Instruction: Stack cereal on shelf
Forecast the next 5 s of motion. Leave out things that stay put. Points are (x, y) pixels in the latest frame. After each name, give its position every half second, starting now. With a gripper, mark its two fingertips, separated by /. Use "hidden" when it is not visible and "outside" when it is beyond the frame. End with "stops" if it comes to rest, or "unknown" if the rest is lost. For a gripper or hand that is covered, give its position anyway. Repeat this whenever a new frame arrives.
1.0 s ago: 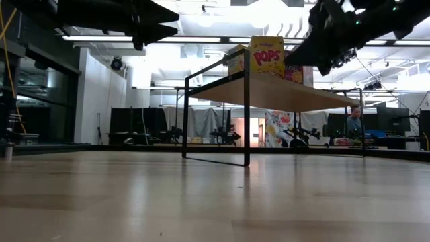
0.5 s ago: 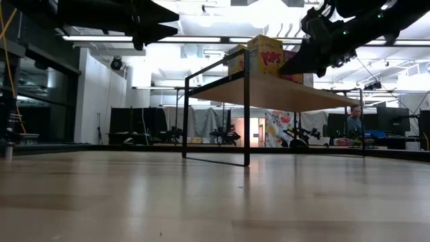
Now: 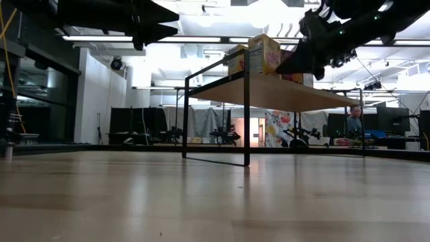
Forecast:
robot's left gripper: (179, 31)/(180, 19) (179, 31)/(180, 19) (178, 32)/(180, 20) (165, 32)/(163, 27) (127, 46)/(127, 46) (114, 47)/(114, 47) (104, 48)/(104, 48) (108, 52)/(108, 52) stops
robot's right gripper: (276, 70)/(276, 70) (268, 84)/(268, 84) (274, 76)/(274, 76) (294, 26)/(294, 26) (300, 19)/(300, 19) (323, 31)/(323, 31) (326, 39)/(326, 39) (326, 62)/(326, 62) (341, 44)/(341, 44) (343, 51)/(343, 51) (341, 60)/(341, 60)

